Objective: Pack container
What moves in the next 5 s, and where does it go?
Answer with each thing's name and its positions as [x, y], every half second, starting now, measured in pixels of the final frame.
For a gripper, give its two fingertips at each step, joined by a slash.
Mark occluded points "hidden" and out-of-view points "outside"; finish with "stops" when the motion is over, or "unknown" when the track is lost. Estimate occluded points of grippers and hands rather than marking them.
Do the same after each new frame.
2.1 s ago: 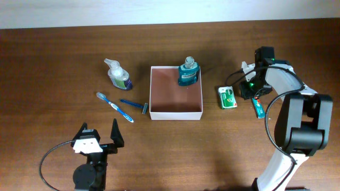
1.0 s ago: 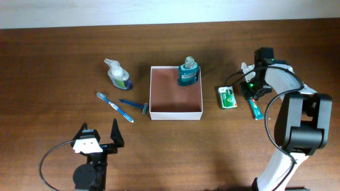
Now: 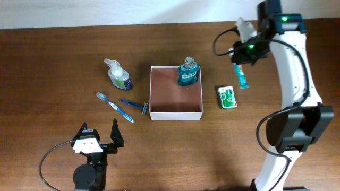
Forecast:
toothpaste tube: [238, 70] [216, 81] [207, 89] [200, 95] [193, 88] [188, 89] [189, 90] [186, 90] [178, 93] [176, 107] [176, 107]
robot's right gripper: [231, 60]/[231, 60] [207, 73]/[207, 72] [201, 86]/[201, 86] [191, 87]/[191, 86] [182, 80]/[182, 80] [177, 78]/[177, 78] [178, 86]/[178, 86] [176, 89]/[176, 88] [168, 92]/[168, 92] [169, 103]/[169, 90] [173, 98]/[176, 84]

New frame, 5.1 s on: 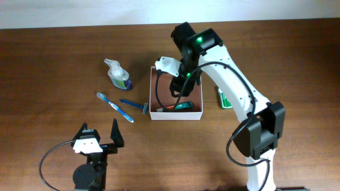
green soap box: [227, 98] [227, 98] [227, 98] [227, 98] [227, 98] [227, 98] [227, 98] [227, 98] [228, 98] [230, 93] [220, 83]
robot's right gripper: [174, 96]/[179, 82] [197, 86]/[206, 75] [228, 71]/[243, 67] [234, 74]/[253, 72] [219, 84]/[241, 82] [218, 90]/[238, 87] [217, 91]/[234, 88] [218, 97]/[234, 95] [222, 97]/[230, 96] [225, 97]/[233, 96] [217, 76]/[225, 75]

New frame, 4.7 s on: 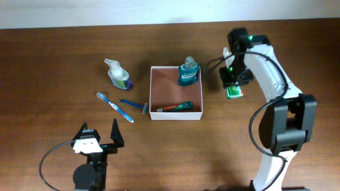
green soap box: [232, 88] [212, 80] [195, 81] [186, 85] [185, 92] [186, 96] stops
robot's left gripper: [87, 123]/[114, 120] [87, 123]/[114, 120] [87, 123]/[114, 120] [87, 123]/[114, 120] [87, 123]/[114, 120] [87, 123]/[114, 120] [87, 123]/[114, 120] [87, 123]/[114, 120] [87, 123]/[114, 120] [87, 123]/[114, 120] [68, 118]/[99, 112]
robot's right gripper: [225, 85]/[233, 83] [204, 80]/[211, 78] [186, 82]/[193, 79] [176, 86]/[183, 83] [175, 92]/[190, 86] [187, 85]/[204, 78] [277, 54]/[310, 61] [293, 56]/[326, 67] stops

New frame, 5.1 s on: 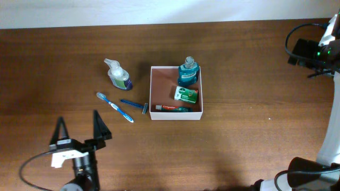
robot's left gripper: [62, 116]/[94, 110] [42, 43]/[85, 40] [89, 12]/[122, 18] [97, 37]/[122, 30] [103, 61]/[126, 48] [99, 66]/[121, 53] [101, 69]/[123, 56] [107, 68]/[120, 59] stops

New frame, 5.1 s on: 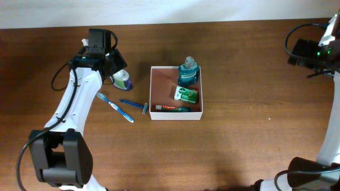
clear pump bottle with purple liquid: [120, 76] [120, 78] [122, 68] [131, 53] [144, 55] [152, 65] [157, 73] [158, 78] [159, 82] stops
robot's left gripper: [107, 69]/[120, 61] [110, 69]/[116, 65] [109, 50]/[114, 48] [122, 33]/[127, 31] [142, 35]/[147, 35] [156, 46]/[161, 47] [159, 54]/[164, 55] [159, 58]/[164, 60] [156, 58]/[166, 60] [154, 56]/[167, 60] [116, 31]/[137, 33]

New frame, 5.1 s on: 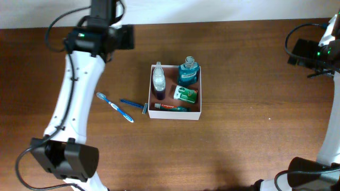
blue and white toothbrush: [115, 107] [115, 107] [115, 107] [115, 107] [115, 107] [115, 107] [115, 107] [115, 107] [114, 107] [108, 108] [104, 108]
robot's left gripper: [105, 40]/[125, 39] [97, 86]/[112, 79] [111, 106]/[118, 100] [113, 104]/[119, 99] [112, 103]/[118, 98] [111, 102]/[117, 97] [111, 108]/[119, 101] [112, 113]/[119, 108] [113, 113]/[119, 108] [114, 112]/[115, 111] [97, 91]/[99, 90]

